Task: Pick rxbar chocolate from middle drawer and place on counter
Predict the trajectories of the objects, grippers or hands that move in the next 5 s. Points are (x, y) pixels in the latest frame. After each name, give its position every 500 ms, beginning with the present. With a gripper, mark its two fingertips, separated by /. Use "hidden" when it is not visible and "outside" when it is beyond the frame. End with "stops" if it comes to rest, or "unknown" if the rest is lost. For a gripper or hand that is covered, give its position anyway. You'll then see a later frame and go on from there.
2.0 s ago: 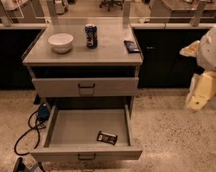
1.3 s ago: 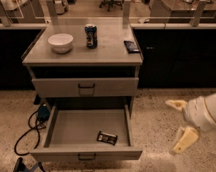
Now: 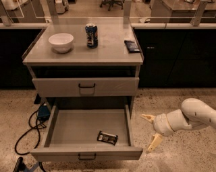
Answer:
robot gripper: (146, 152)/(140, 116) (145, 148)/(140, 113) (141, 137)/(138, 105) (138, 132)/(138, 100) (131, 134)/(131, 101) (120, 134)/(120, 101) (114, 133)/(117, 102) (113, 132)/(118, 103) (112, 132)/(120, 105) (112, 131)/(123, 107) (112, 130)/(126, 110)

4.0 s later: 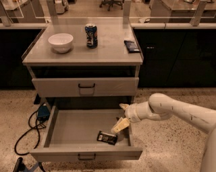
robot gripper: (112, 132)/(120, 105) (112, 131)/(123, 107) (112, 130)/(126, 110) (107, 135)/(122, 111) (105, 141)/(120, 115) (105, 145)/(120, 118) (105, 143)/(120, 116) (106, 141)/(121, 114) (106, 143)/(121, 117) (106, 144)/(120, 120) (106, 143)/(119, 122)

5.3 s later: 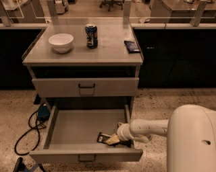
black chocolate rxbar: (107, 139) (106, 134) stops
robot gripper: (106, 143)/(118, 123) (110, 137)/(115, 128) (114, 133)/(115, 131) (115, 133)/(116, 131) (115, 133)/(116, 131) (114, 134)/(117, 130) (111, 139)/(120, 125) (111, 141)/(122, 122) (110, 143)/(123, 119) (108, 144)/(123, 117) (105, 145)/(118, 117)

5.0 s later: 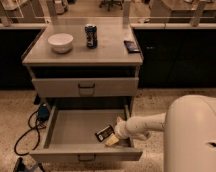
black chocolate rxbar: (105, 133) (105, 133) (105, 133) (105, 133) (105, 133) (105, 133) (105, 133) (106, 131) (107, 129) (109, 125) (109, 123)
robot gripper: (105, 145)/(118, 117) (101, 145)/(112, 117) (102, 145)/(111, 116) (105, 142)/(115, 115) (105, 141)/(114, 115) (105, 140)/(112, 117) (104, 139)/(109, 119) (104, 136)/(108, 121) (104, 132)/(107, 123) (105, 127)/(108, 118) (104, 126)/(109, 116)

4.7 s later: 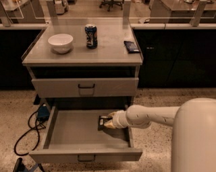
black chocolate rxbar: (109, 123) (109, 123) (110, 121) (114, 110) (121, 82) (122, 71) (122, 60) (120, 52) (125, 56) (127, 59) (123, 56)
robot gripper: (104, 125)/(108, 116) (105, 127)/(109, 116) (105, 125)/(110, 114) (108, 114)/(114, 103) (116, 86)/(121, 76) (116, 75)/(122, 65) (116, 64)/(122, 54) (116, 56)/(119, 46) (121, 60)/(123, 51) (123, 63)/(126, 54) (119, 60)/(122, 51)

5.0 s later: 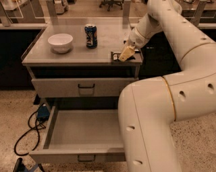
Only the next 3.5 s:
black chocolate rxbar: (123, 56) (121, 53) (120, 50) (114, 48) (112, 51) (112, 54) stops
robot gripper: (119, 60)/(122, 51) (118, 57)/(120, 48) (116, 53)/(119, 45) (111, 51)/(113, 43) (109, 54)/(111, 46) (109, 57)/(111, 48) stops

